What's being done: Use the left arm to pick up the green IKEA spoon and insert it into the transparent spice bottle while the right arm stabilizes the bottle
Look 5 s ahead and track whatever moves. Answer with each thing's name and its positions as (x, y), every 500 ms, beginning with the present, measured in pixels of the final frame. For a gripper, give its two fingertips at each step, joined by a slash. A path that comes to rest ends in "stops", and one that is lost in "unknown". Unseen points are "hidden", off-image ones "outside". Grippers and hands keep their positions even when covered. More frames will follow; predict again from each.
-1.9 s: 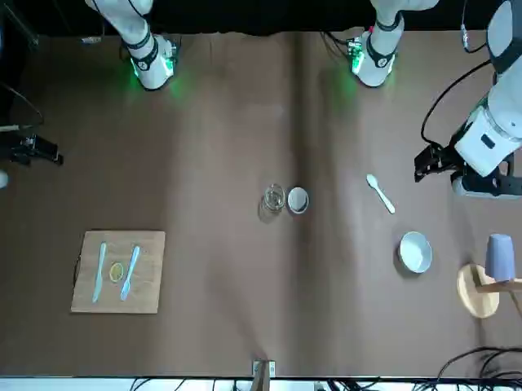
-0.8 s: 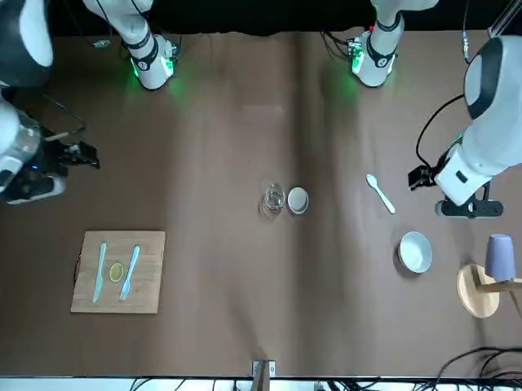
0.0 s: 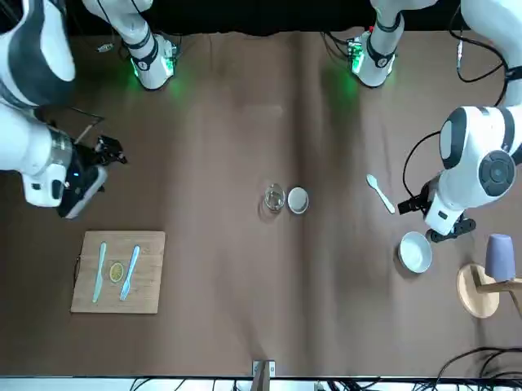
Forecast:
pale green plastic spoon: (380, 193) (380, 193) (380, 193) (380, 193) (380, 193) (375, 202) (370, 211) (361, 215) (345, 209) (329, 203) (325, 201)
left gripper: (122, 152)/(126, 163) (138, 166)/(129, 202) (162, 174)/(157, 210) (187, 182)/(187, 217) (211, 190)/(217, 223) (227, 190)/(230, 223) (242, 191)/(244, 223) (254, 191)/(254, 222) (259, 190)/(259, 221) (264, 189)/(263, 220) (267, 189)/(266, 219)
right gripper: (400, 213)/(414, 209) (400, 219)/(410, 213) (394, 219)/(403, 216) (388, 219)/(396, 218) (382, 219)/(388, 221) (379, 224)/(385, 227) (376, 230)/(382, 234) (368, 231)/(373, 236) (349, 225)/(354, 230) (329, 219)/(336, 224) (323, 215)/(329, 221)

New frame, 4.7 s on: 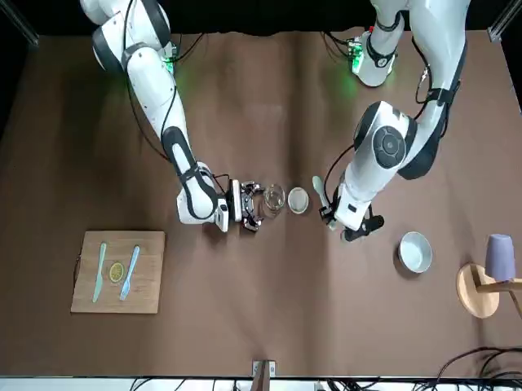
pale green plastic spoon: (324, 201) (326, 201) (328, 200) (329, 199) (308, 191) (294, 190) (287, 194) (281, 192) stops
right gripper: (323, 217)/(329, 222) (323, 215)/(329, 221) (323, 213)/(328, 219) (322, 210)/(326, 217) (302, 195)/(304, 206) (290, 187)/(290, 198) (285, 188)/(284, 199) (281, 184)/(279, 194) (279, 180)/(276, 189) (280, 179)/(277, 188) (282, 179)/(278, 193)

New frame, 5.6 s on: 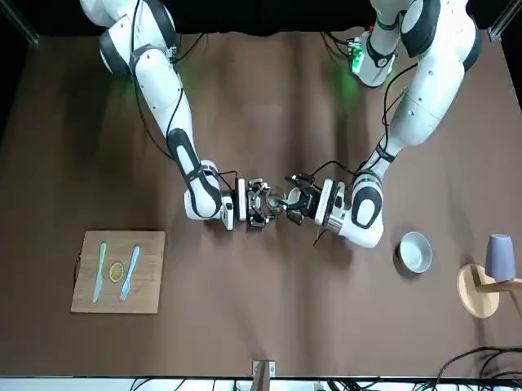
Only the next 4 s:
left gripper: (273, 187)/(273, 218) (272, 187)/(272, 220) (248, 193)/(250, 225) (219, 200)/(222, 232) (182, 218)/(178, 248) (154, 231)/(143, 258) (149, 234)/(134, 256) (122, 209)/(112, 225) (85, 176)/(83, 185)
right gripper: (286, 178)/(280, 204) (302, 178)/(293, 214) (321, 175)/(318, 213) (340, 171)/(345, 210) (359, 178)/(379, 208) (392, 195)/(423, 202) (409, 191)/(445, 192) (415, 183)/(451, 183) (420, 177)/(454, 175)

